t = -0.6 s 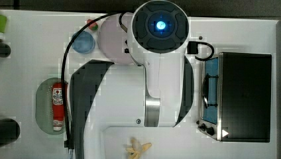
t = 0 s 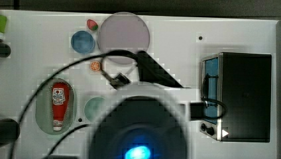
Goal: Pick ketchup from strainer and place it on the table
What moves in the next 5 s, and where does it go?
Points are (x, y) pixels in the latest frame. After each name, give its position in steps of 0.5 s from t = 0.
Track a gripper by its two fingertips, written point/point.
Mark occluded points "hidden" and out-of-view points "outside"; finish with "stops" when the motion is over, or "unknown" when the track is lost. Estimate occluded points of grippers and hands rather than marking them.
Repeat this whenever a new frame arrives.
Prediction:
red ketchup bottle: (60, 105) (60, 105) (60, 105) (60, 105) (60, 105) (60, 105) (60, 104) (60, 104) (52, 105) (58, 99) (84, 89)
gripper: (151, 109)/(125, 84) (86, 92)/(57, 79) (46, 113)/(19, 110) (42, 108)/(18, 109) (61, 105)/(40, 106) (65, 107)/(46, 107) (66, 102)/(50, 101) (64, 102)/(52, 102) (57, 103)/(42, 101) (49, 102)/(33, 100) (88, 84)/(71, 82)

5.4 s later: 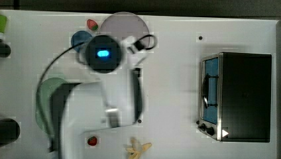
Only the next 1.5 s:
red ketchup bottle: (126, 78) (164, 85) (158, 91) (151, 96)
gripper: (132, 74)/(115, 72) (171, 83)/(156, 79) (163, 93)/(149, 89) (158, 96)/(140, 91)

